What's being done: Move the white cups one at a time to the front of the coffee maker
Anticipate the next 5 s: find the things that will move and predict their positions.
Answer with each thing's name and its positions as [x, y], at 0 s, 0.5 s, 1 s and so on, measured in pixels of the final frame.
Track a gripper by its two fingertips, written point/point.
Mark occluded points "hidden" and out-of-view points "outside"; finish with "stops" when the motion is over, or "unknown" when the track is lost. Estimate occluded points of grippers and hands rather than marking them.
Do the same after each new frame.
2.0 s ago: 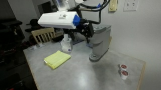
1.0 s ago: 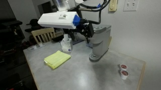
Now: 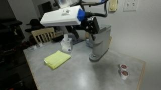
gripper: [94, 39]/[79, 38] [102, 37]/[85, 39] [100, 41]/[83, 41] [101, 50]/[85, 49] [113, 55]/[94, 54] [113, 55]/[95, 54] [122, 57]/[103, 56] [138, 53]/[116, 53] [142, 55]/[120, 54] [137, 62]/[117, 60] [136, 67]/[118, 64]

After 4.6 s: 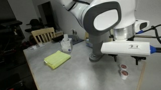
white coffee pod with red lid: [124, 75] [124, 75] [124, 75] [124, 75] [124, 75] [124, 75] [124, 75] [124, 75] [122, 74] stops
gripper: [137, 64]/[117, 61] [136, 67]/[118, 64] [131, 74]/[115, 70] [131, 74]/[115, 70] [127, 73]/[113, 69] [131, 73]/[116, 69] [131, 73]/[117, 69] [133, 75]/[118, 70] [129, 74]/[115, 69] [128, 74]/[115, 69] [128, 73]/[114, 68]

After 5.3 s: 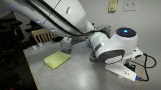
white coffee pod with red lid: [121, 73] hidden hidden hidden hidden [121, 73] [123, 73] [123, 72] [121, 71] [117, 72] [110, 73]
gripper: [128, 73]/[114, 68] [129, 74]/[115, 69] [129, 75]/[116, 70] [127, 75]/[117, 71] [126, 75]/[118, 71] [126, 74]/[118, 71] [127, 73]/[120, 70] [128, 72]/[120, 69] [127, 71]/[119, 69] [122, 72]/[114, 69] [115, 73]/[108, 70]

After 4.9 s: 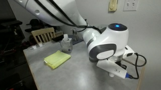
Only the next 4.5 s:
white coffee pod with red lid: [112, 72] [107, 77] [102, 81] hidden hidden hidden [78, 70] stops
gripper: [117, 73]/[110, 70] [112, 77]/[105, 74] [107, 82]/[100, 79] [99, 80]/[92, 78] [90, 76]/[84, 73] [83, 70]/[78, 68] [82, 70]/[77, 67] [83, 71]/[74, 67] [83, 71]/[74, 67] [85, 71]/[76, 67]

